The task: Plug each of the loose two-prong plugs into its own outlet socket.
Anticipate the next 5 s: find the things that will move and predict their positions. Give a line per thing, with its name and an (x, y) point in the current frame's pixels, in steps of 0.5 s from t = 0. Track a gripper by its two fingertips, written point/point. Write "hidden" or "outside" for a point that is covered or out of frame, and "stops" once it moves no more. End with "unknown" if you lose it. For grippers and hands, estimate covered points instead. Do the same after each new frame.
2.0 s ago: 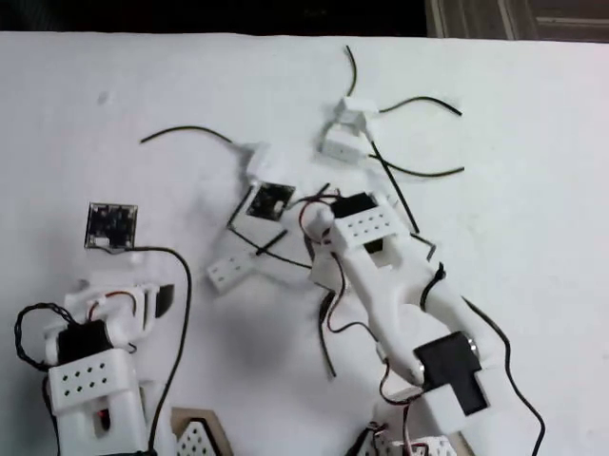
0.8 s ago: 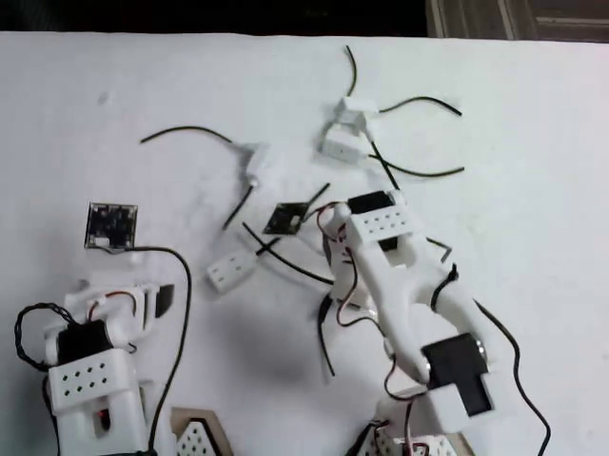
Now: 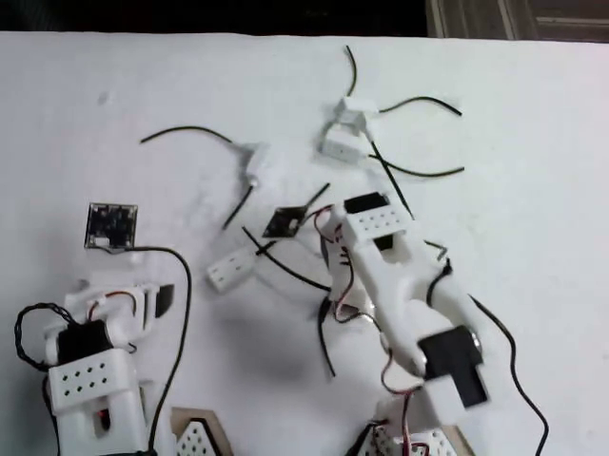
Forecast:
white plug with black cord: (346, 294) (383, 259) (389, 268) (392, 269) (396, 270) (388, 277) (372, 288) (369, 291) (369, 291) (371, 285) (372, 278)
right gripper: (341, 302)/(352, 284) (376, 268)/(389, 251) (383, 276)/(396, 259) (386, 278)/(399, 260) (390, 279)/(401, 261) (382, 286)/(393, 268) (367, 296)/(378, 279) (364, 300)/(375, 283) (364, 300)/(375, 283) (365, 293)/(377, 276) (366, 287)/(379, 270)

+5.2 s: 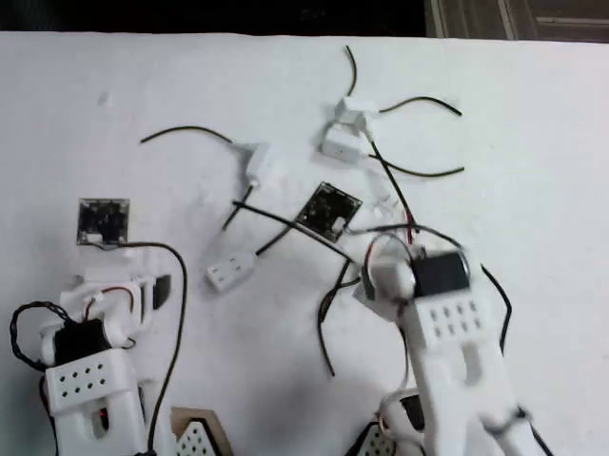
white plug with black cord: (373, 276) (336, 281) (300, 286) (278, 291) (277, 298) (276, 305) (272, 306) (263, 298) (246, 284) (226, 268) (223, 265)
left gripper: (168, 276)/(155, 278) (189, 264)/(177, 264) (209, 252)/(200, 251) (229, 257)/(219, 249) (251, 287)/(234, 267) (273, 317)/(250, 284) (246, 322)/(223, 292) (147, 289)/(132, 285) (112, 282)/(99, 283) (93, 281)/(80, 283) (93, 281)/(80, 283)
right gripper: (366, 284)/(380, 267) (330, 290)/(343, 272) (294, 295)/(306, 276) (272, 301)/(283, 282) (271, 308)/(282, 289) (270, 314)/(281, 295) (266, 315)/(277, 296) (258, 307)/(268, 288) (240, 293)/(252, 275) (221, 276)/(233, 259) (217, 273)/(230, 256)

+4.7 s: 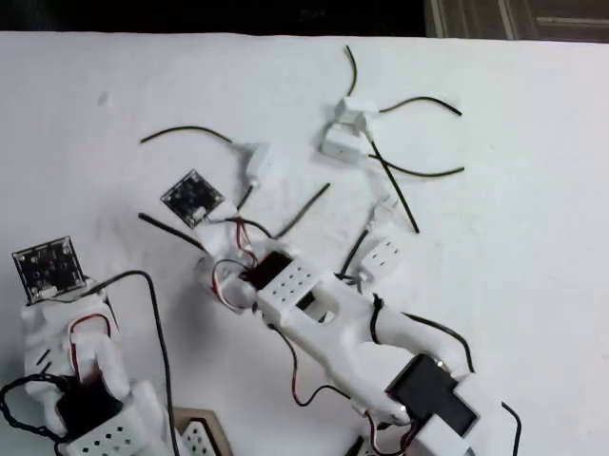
white plug with black cord: (222, 263) (225, 266) (223, 267) (222, 267) (221, 270) (222, 274) (236, 283) (237, 284) (237, 284) (234, 284) (209, 269)
left gripper: (93, 281)/(80, 283) (93, 281)/(80, 283) (93, 281)/(80, 283) (93, 281)/(80, 283) (93, 281)/(80, 283) (93, 281)/(80, 283) (112, 276)/(99, 276) (157, 272)/(143, 271) (138, 261)/(119, 264) (126, 262)/(104, 265) (124, 263)/(102, 266)
right gripper: (216, 272)/(228, 255) (218, 275)/(231, 257) (217, 275)/(230, 258) (216, 276)/(228, 259) (216, 278)/(227, 261) (217, 282)/(228, 265) (231, 294)/(249, 268) (292, 293)/(313, 269) (288, 302)/(309, 271) (250, 298)/(279, 254) (225, 293)/(252, 255)

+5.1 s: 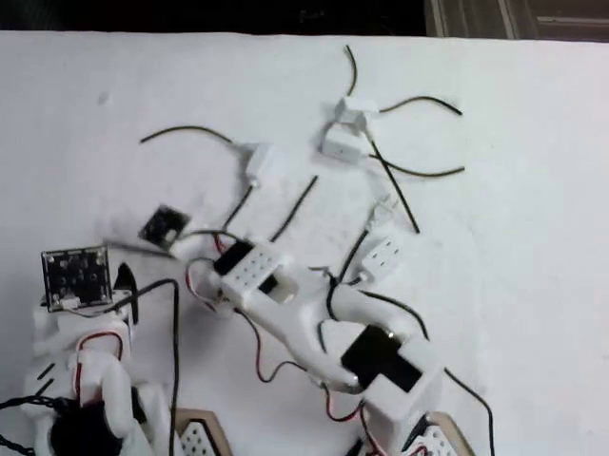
white plug with black cord: (203, 265) (211, 218) stops
left gripper: (124, 263)/(102, 266) (124, 263)/(102, 266) (128, 265)/(105, 268) (126, 263)/(103, 266) (126, 263)/(103, 266) (138, 266)/(114, 268) (152, 268)/(128, 267) (204, 260)/(178, 251) (273, 262)/(252, 244) (342, 272)/(319, 247) (380, 284)/(354, 251)
right gripper: (221, 293)/(247, 256) (231, 237)/(253, 205) (232, 232)/(253, 201) (276, 207)/(301, 182) (352, 239)/(381, 224) (348, 249)/(381, 241) (371, 250)/(403, 247) (419, 244)/(448, 248) (462, 246)/(488, 256) (479, 249)/(502, 260) (479, 249)/(502, 260)

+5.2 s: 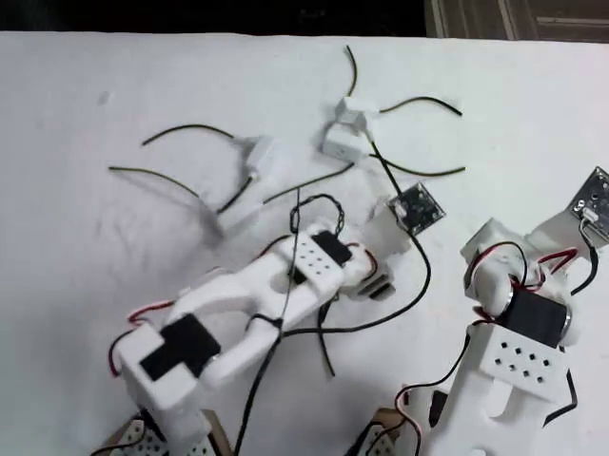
white outlet socket with black cord: (381, 259) (381, 256) (381, 255) (377, 255) (353, 259) (315, 261) (295, 270) (275, 280) (264, 285) (263, 278) (259, 270)
left gripper: (388, 290)/(364, 253) (377, 278)/(364, 250) (379, 277)/(365, 248) (378, 277)/(363, 247) (362, 278)/(348, 249) (325, 284)/(309, 254) (296, 303)/(274, 267) (267, 321)/(238, 281) (258, 324)/(228, 283) (274, 299)/(245, 263) (264, 279)/(235, 254)
right gripper: (479, 249)/(502, 260) (479, 251)/(502, 262) (479, 251)/(502, 262) (479, 251)/(502, 262) (479, 251)/(502, 262) (476, 251)/(500, 262) (463, 254)/(488, 263) (449, 257)/(476, 264) (442, 258)/(468, 264) (442, 258)/(468, 264) (430, 250)/(457, 255)

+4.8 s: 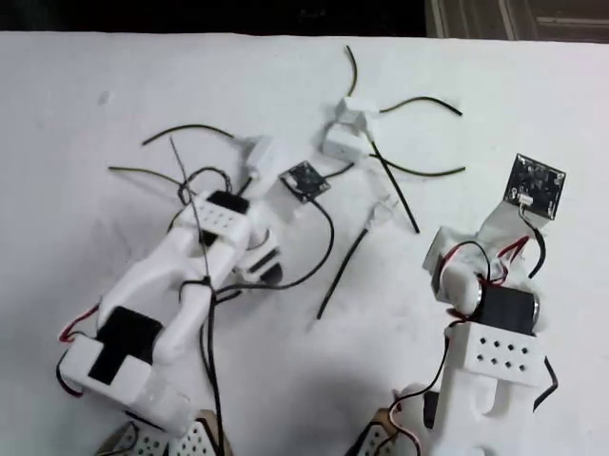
white plug with black cord: (382, 214) (382, 214) (382, 214) (382, 214) hidden (385, 214) (385, 214) (386, 216) (389, 230) (389, 257) (379, 289)
left gripper: (277, 279)/(247, 251) (246, 279)/(216, 258) (215, 279)/(184, 265) (184, 279)/(152, 272) (181, 278)/(148, 272) stops
right gripper: (442, 258)/(468, 264) (412, 238)/(440, 241) (383, 218)/(412, 217) (354, 198)/(384, 194) (344, 195)/(379, 190) (362, 187)/(396, 194) (375, 204)/(403, 207) (381, 213)/(402, 215) (381, 233)/(401, 230) (379, 261)/(399, 257) (369, 289)/(390, 287)

